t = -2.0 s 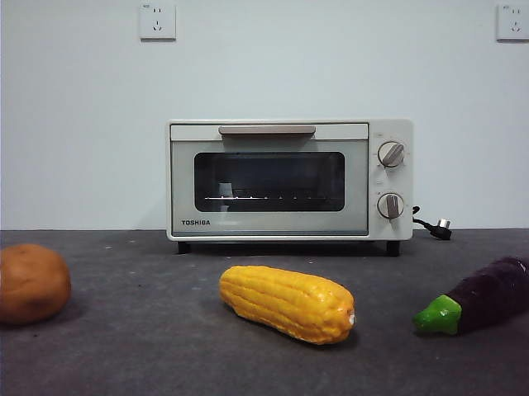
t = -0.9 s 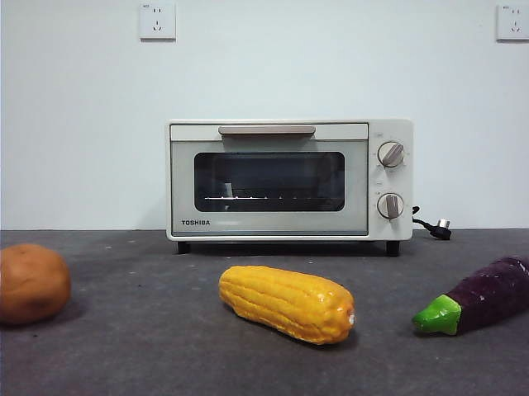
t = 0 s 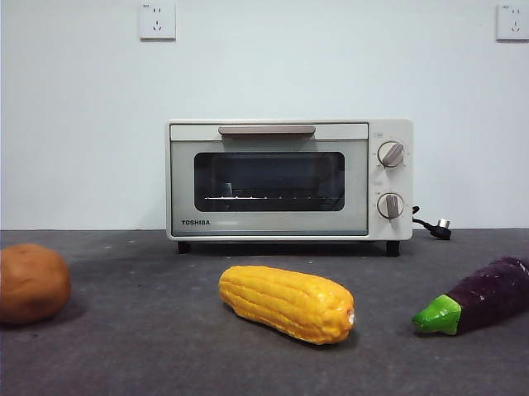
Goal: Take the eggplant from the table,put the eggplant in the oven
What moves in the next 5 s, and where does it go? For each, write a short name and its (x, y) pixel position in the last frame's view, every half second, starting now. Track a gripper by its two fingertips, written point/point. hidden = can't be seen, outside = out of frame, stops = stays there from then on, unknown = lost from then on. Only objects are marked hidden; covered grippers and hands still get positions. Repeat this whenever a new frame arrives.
left gripper: outside outside outside outside (208, 52)/(211, 49) (234, 100)/(237, 97) (239, 120)/(241, 117) (238, 121)/(241, 118) (250, 125)/(252, 121) (253, 125)/(256, 123) (269, 132)/(273, 129)

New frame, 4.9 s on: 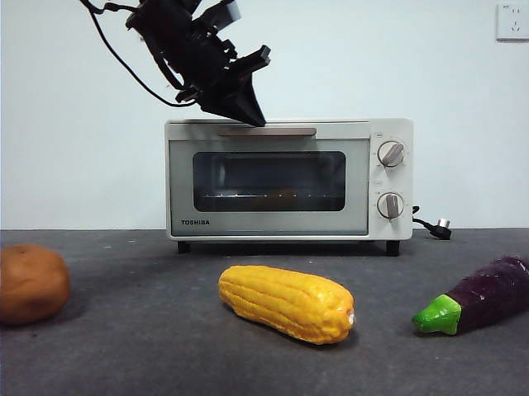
toaster oven door: (269, 179) (269, 187) (268, 197) (267, 239) stops
left gripper: (262, 126)/(265, 124) (298, 155)/(301, 151) (315, 174)/(318, 171) (319, 173)/(323, 169) (301, 152)/(305, 148) (224, 20)/(228, 18) outside outside outside outside outside
right gripper: outside outside outside outside outside outside outside outside (446, 87)/(527, 128) (398, 170)/(517, 217) (362, 244)/(488, 292)

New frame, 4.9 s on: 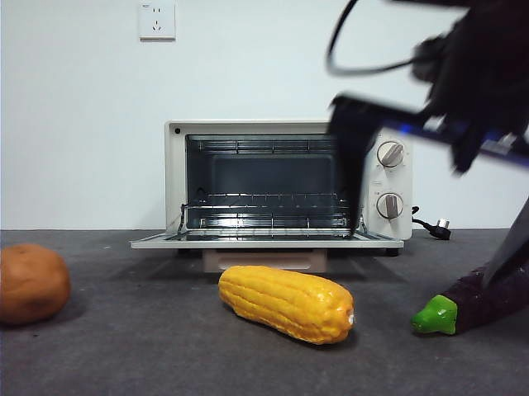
purple eggplant with green stem: (479, 298) (479, 298) (479, 298) (451, 255) (366, 179) (312, 150) (305, 154) (319, 173) (334, 188) (339, 188) (341, 189)
right gripper: (352, 234)/(484, 285) (388, 269)/(500, 308) (414, 299)/(482, 322) (419, 269)/(457, 283) (372, 185)/(401, 196) (324, 149)/(347, 163) (299, 152)/(315, 163) (309, 174)/(323, 182) (316, 188)/(336, 200) (314, 179)/(350, 200) (336, 134)/(379, 153)

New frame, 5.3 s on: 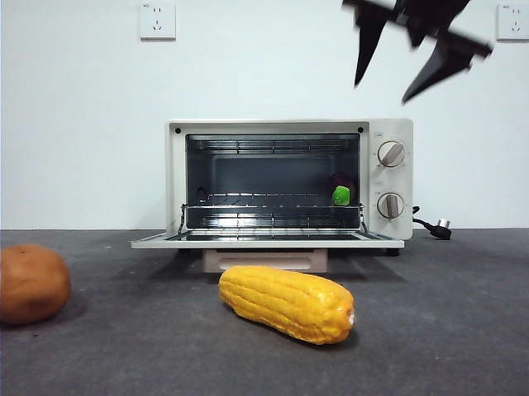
left gripper: outside outside outside outside outside outside (108, 125)/(112, 121) (111, 209)/(116, 205) (117, 252)/(122, 247) (138, 276)/(141, 272) (152, 270)/(156, 265)

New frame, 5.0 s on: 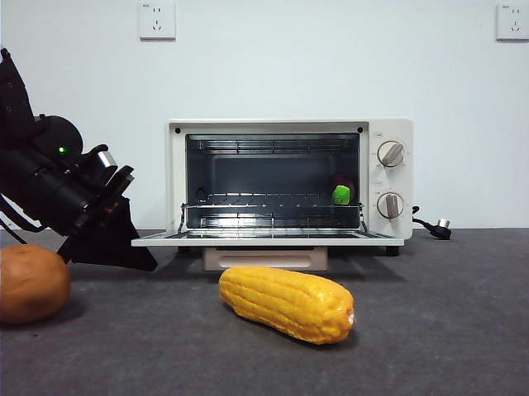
toaster oven door: (268, 240) (269, 231) (269, 206) (269, 187) (269, 179) stops
purple eggplant with green stem: (341, 188) (342, 186) (339, 178) (336, 175) (331, 183) stops
left gripper: (153, 270)/(157, 265) (159, 257)/(161, 252) (168, 226)/(171, 222) (174, 190)/(177, 186) (179, 175)/(181, 171) (165, 110)/(167, 106) (136, 21)/(139, 17) outside outside outside outside

